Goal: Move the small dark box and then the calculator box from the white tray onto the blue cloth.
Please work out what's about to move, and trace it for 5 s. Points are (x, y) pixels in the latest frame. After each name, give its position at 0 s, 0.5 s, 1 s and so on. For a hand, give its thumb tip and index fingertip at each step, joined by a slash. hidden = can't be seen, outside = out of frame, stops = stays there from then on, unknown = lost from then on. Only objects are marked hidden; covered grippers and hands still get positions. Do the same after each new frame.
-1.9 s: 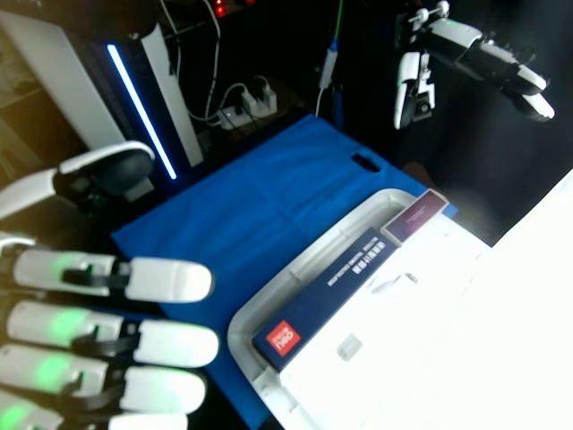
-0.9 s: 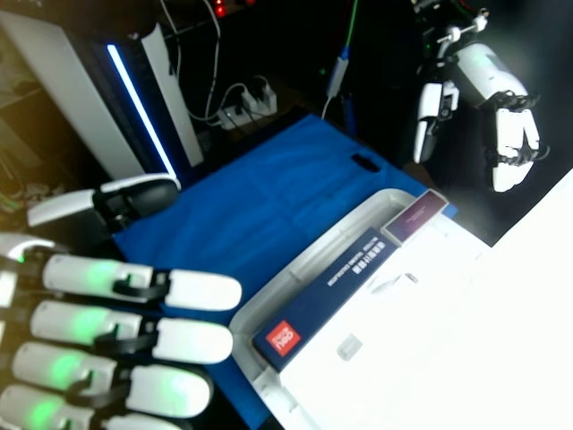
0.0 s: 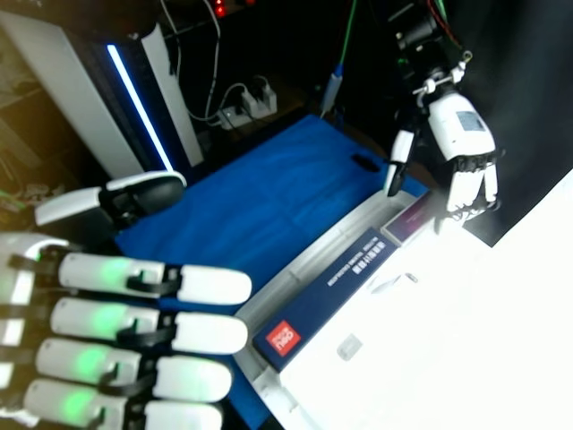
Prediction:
small dark purple and white box: (416, 224) (410, 218) (399, 190) (358, 167) (336, 167) (329, 167) (323, 171) stops
left robot hand: (184, 183)/(250, 287) (184, 182)/(249, 282) (189, 179)/(259, 268) (191, 176)/(266, 266) (193, 174)/(272, 262) (194, 171)/(275, 259) (195, 173)/(275, 259) (209, 189)/(289, 275) (251, 239)/(333, 327) (271, 267)/(349, 347) (282, 286)/(353, 353)
right robot hand: (389, 194)/(440, 230) (401, 196)/(431, 222) (393, 165)/(418, 190) (354, 139)/(371, 165) (335, 143)/(348, 171) (330, 146)/(342, 174) (319, 145)/(341, 177) (324, 134)/(358, 168) (345, 115)/(405, 142) (353, 91)/(442, 105) (355, 65)/(475, 63)

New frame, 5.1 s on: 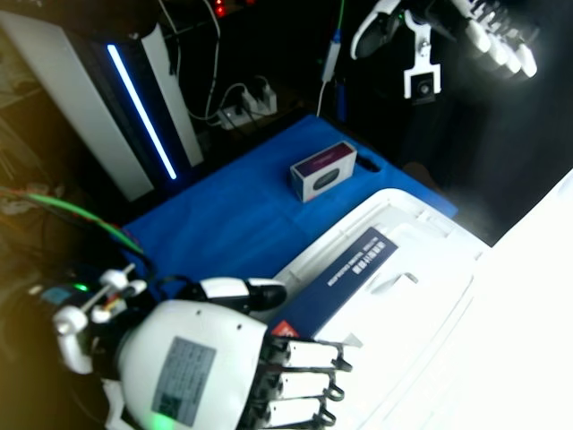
navy and white calculator box: (328, 305) (326, 281) (322, 255) (306, 221) (284, 202) (254, 204) (244, 207) (240, 215) (237, 208) (213, 216) (208, 218)
left robot hand: (285, 292)/(355, 355) (280, 278)/(349, 328) (273, 259)/(341, 297) (256, 219)/(323, 249) (235, 193)/(298, 218) (208, 186)/(263, 212) (208, 184)/(258, 209) (207, 184)/(254, 213) (202, 180)/(262, 212) (192, 163)/(281, 188) (186, 157)/(286, 173)
right robot hand: (355, 57)/(484, 50) (354, 63)/(507, 75) (355, 72)/(522, 99) (366, 95)/(507, 116) (372, 110)/(499, 129) (372, 113)/(500, 133) (364, 111)/(487, 134) (361, 103)/(482, 127) stops

